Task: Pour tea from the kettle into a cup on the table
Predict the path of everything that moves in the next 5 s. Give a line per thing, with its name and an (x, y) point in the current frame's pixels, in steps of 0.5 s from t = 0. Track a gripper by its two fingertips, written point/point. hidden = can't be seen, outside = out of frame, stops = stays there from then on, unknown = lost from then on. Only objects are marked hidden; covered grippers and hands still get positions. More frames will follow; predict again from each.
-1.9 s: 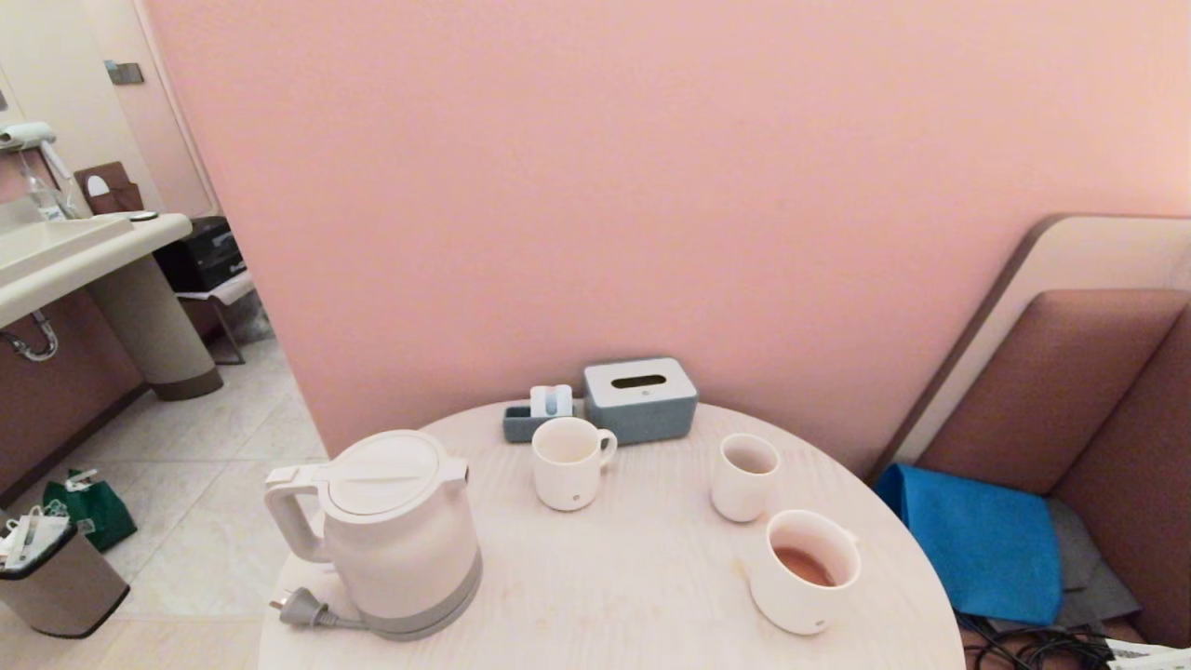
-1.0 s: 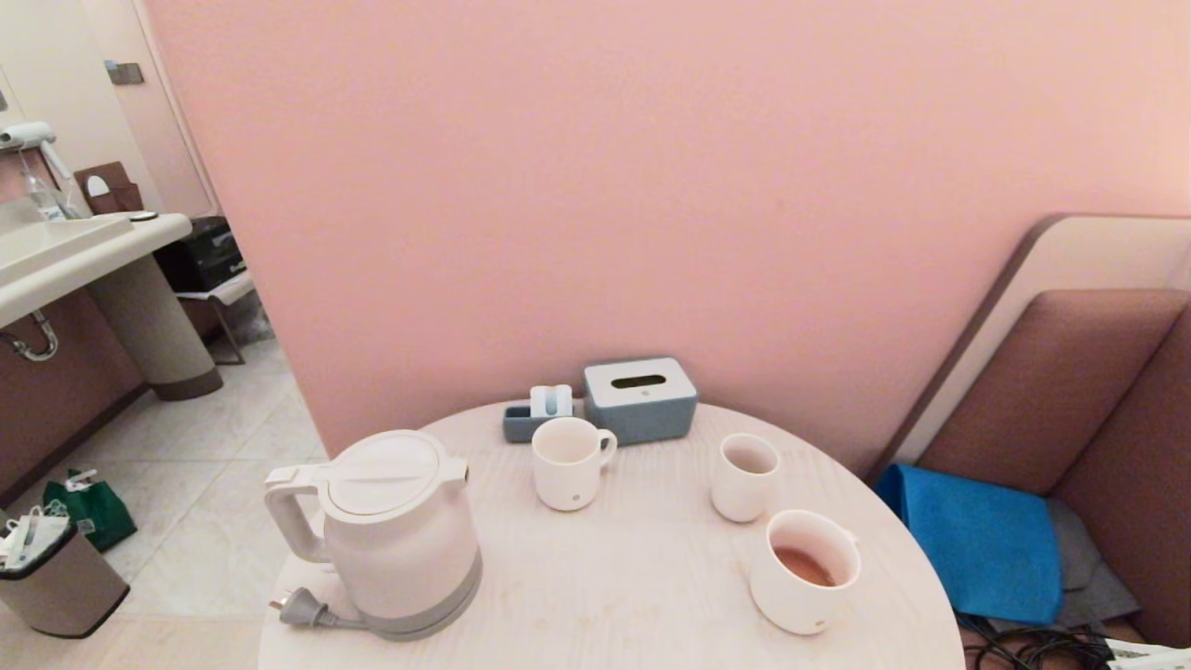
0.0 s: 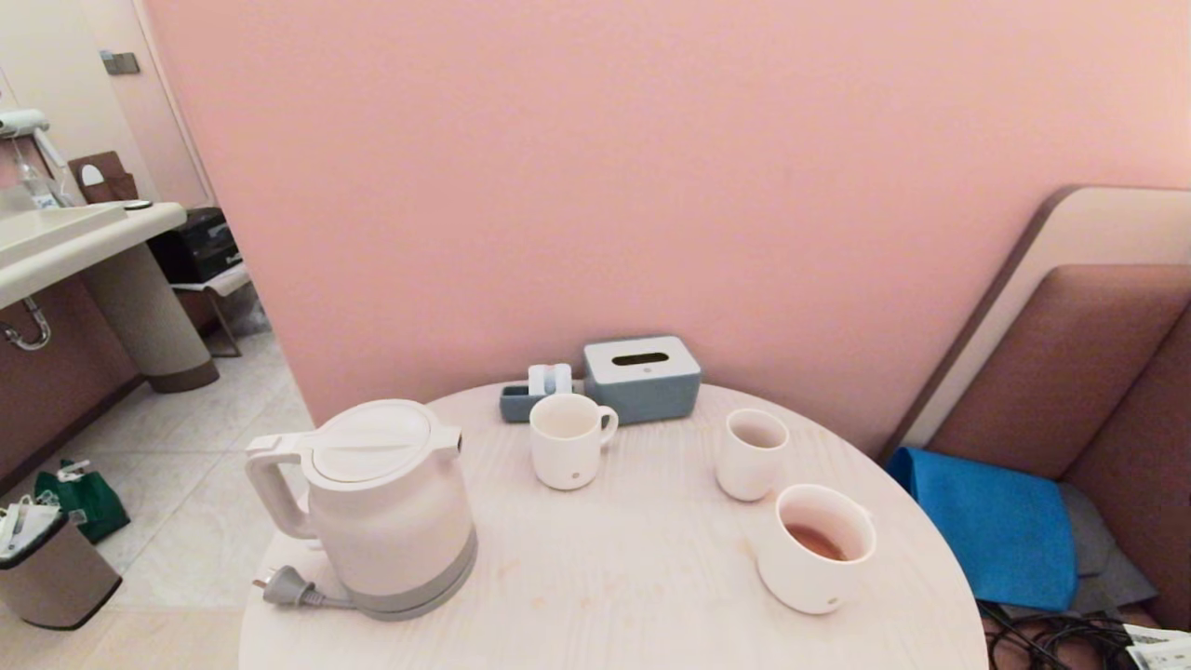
robot's right gripper: outside outside outside outside outside (1024, 541)/(1027, 541) (967, 632)/(970, 632) (925, 581)/(928, 580) (929, 586)/(931, 586) (909, 560)/(911, 560) (887, 559)/(924, 552)

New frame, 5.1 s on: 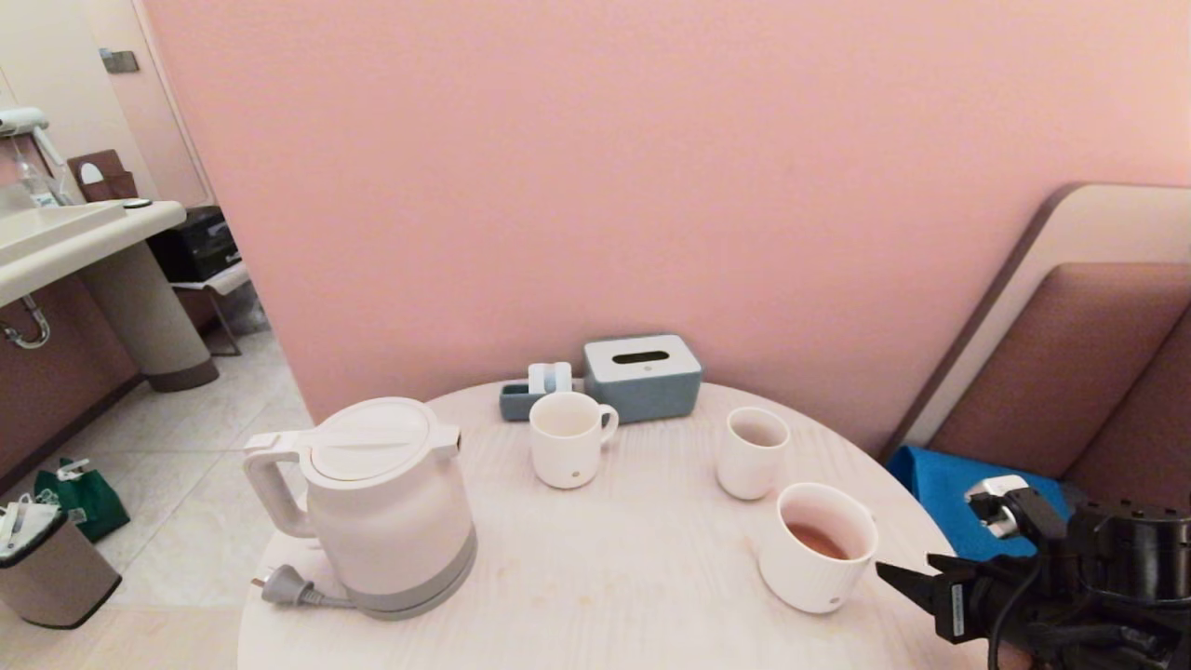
white mug with handle: (817, 545) (817, 545) (814, 547) (809, 547) (808, 547) (807, 547) (806, 546) (806, 545) (823, 534) (828, 534) (846, 516)
robot's right gripper: (884, 558)/(930, 550) (867, 540)/(931, 530) (852, 520)/(921, 509) (844, 533)/(913, 519) (841, 528)/(911, 516) (838, 516)/(908, 505) (837, 509)/(905, 499) (841, 510)/(893, 501) (867, 506)/(870, 506) (871, 510)/(874, 509) (897, 490)/(900, 490)

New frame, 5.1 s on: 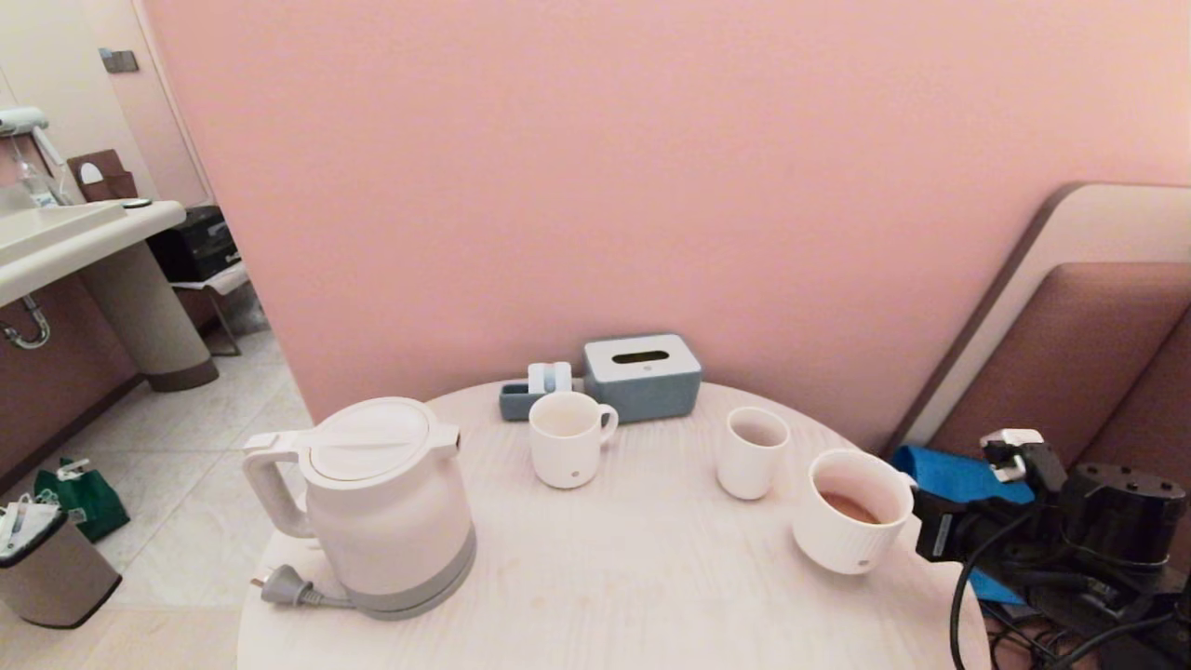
white mug with handle: (852, 510) (864, 469) (872, 427) (864, 400) (838, 394) (826, 387) (824, 391) (819, 389) (812, 385) stops
robot's right gripper: (901, 481)/(903, 481) (914, 450)/(917, 450) (928, 402)/(931, 402) (918, 367)/(922, 367) (889, 355)/(893, 355) (874, 341)/(877, 340) (871, 347)/(874, 345) (871, 341)/(874, 339) (865, 326)/(868, 324) (847, 328)/(850, 326) (844, 328)/(847, 326)

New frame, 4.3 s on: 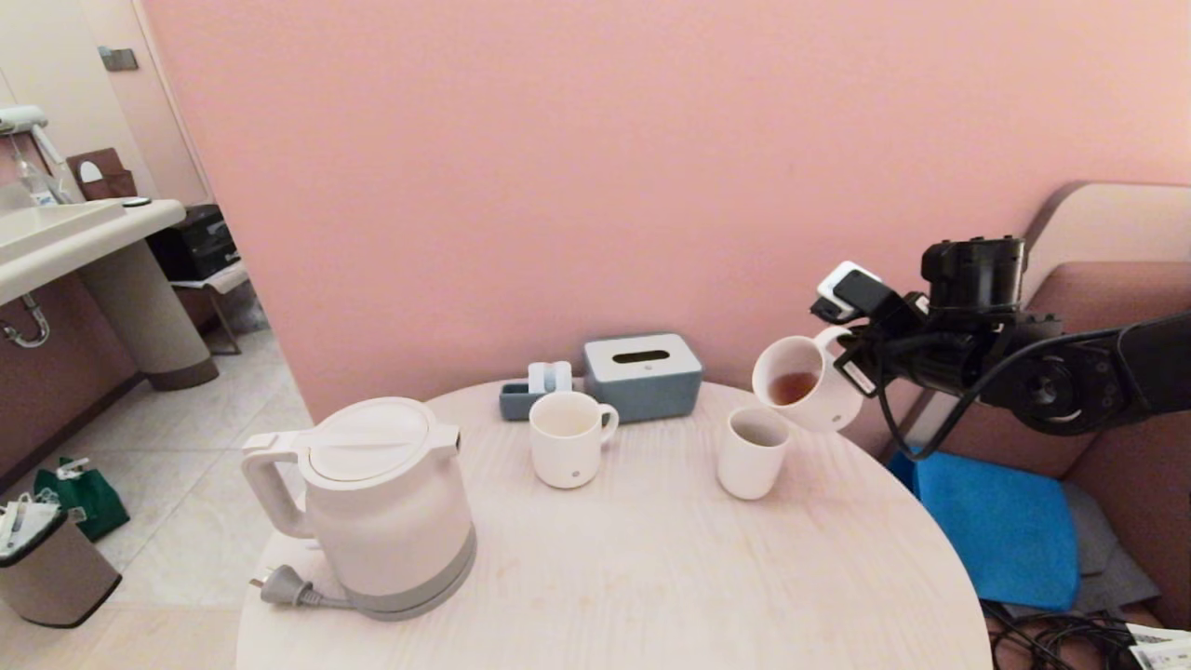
robot's right gripper: (851, 327)/(853, 325) (843, 329)/(845, 326) (850, 322)/(852, 320) (849, 313)/(851, 310) (840, 308)/(842, 305) (835, 304)/(837, 301) (830, 304)/(831, 300) (826, 307)/(827, 304) (822, 316)/(823, 312) (821, 314)/(822, 311) (820, 305)/(821, 302)

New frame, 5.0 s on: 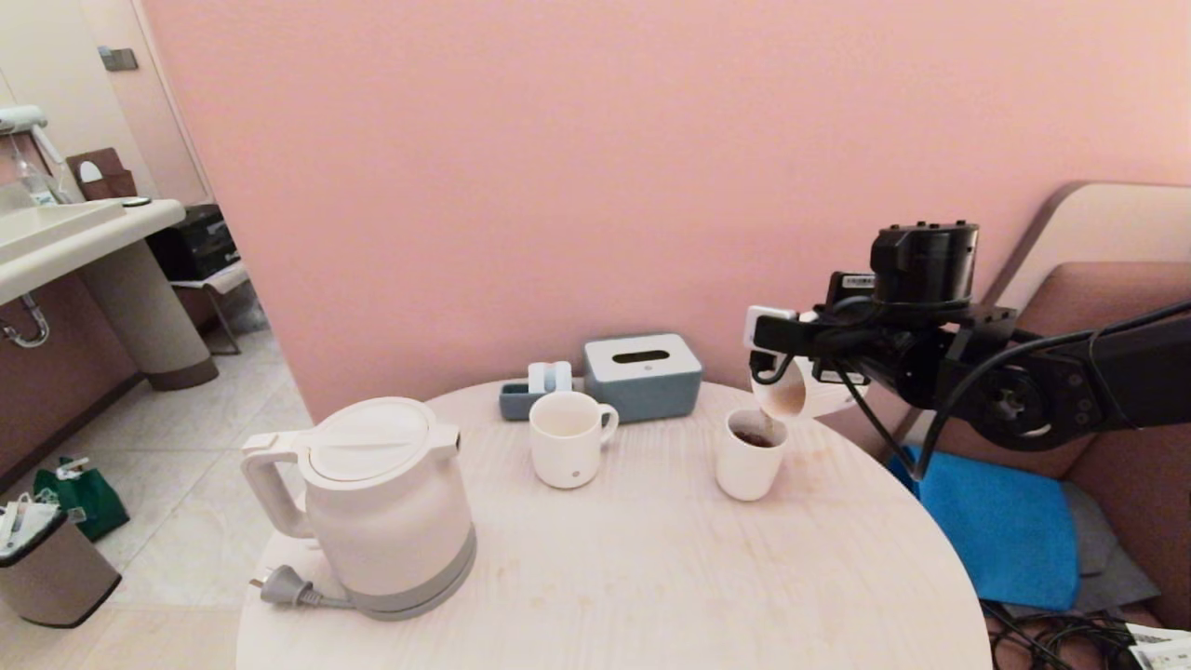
white mug with handle: (804, 378) (804, 377) (804, 376) (804, 377) (806, 381) (850, 397) (882, 462) (887, 512) (856, 498) (844, 538) (830, 560)
robot's right gripper: (820, 305)/(821, 302) (816, 306)/(817, 303) (810, 307)/(811, 303) (832, 308)/(834, 305) (846, 323)/(848, 320) (898, 340)/(901, 338) (935, 409)/(938, 408) (937, 468)/(940, 467) (909, 462)/(912, 461) (896, 499)/(899, 498) (884, 521)/(887, 521)

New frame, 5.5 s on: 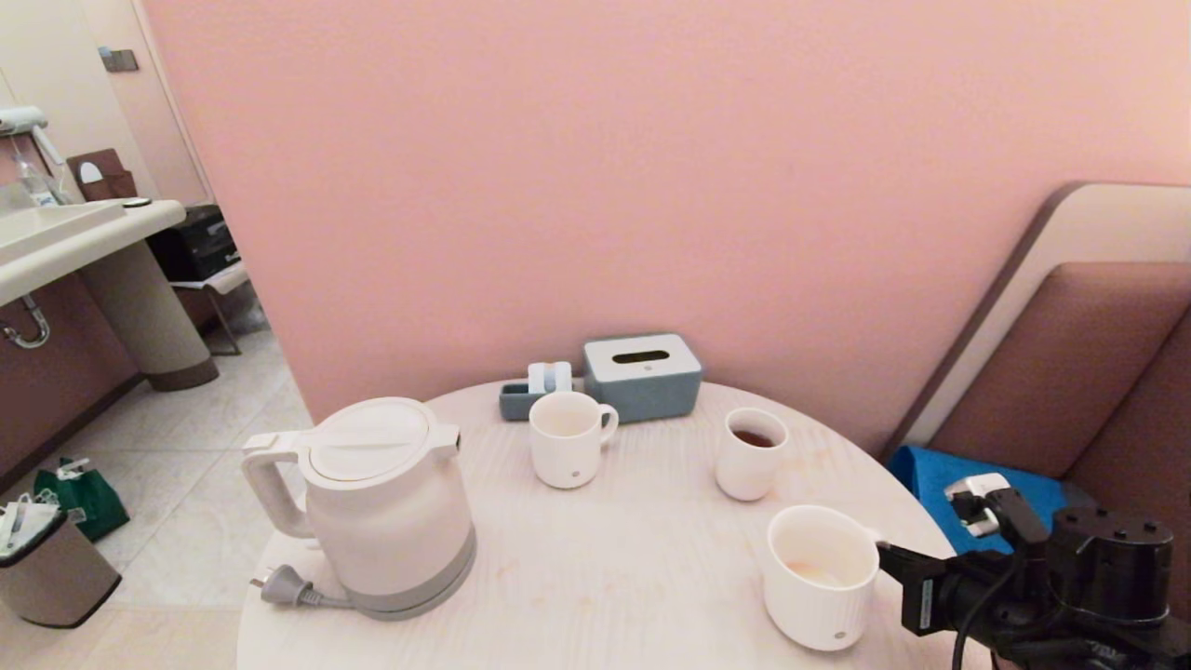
white mug with handle: (821, 575) (821, 570) (818, 568) (814, 565) (811, 564) (809, 562) (796, 554) stops
robot's right gripper: (873, 539)/(876, 539) (875, 538)/(878, 537) (873, 554)/(876, 552) (865, 560)/(868, 559) (865, 553)/(868, 552) (859, 557)/(874, 549) (839, 559)/(892, 533) (831, 541)/(901, 511) (838, 556)/(915, 522) (844, 561)/(923, 524) (867, 571)/(950, 530)

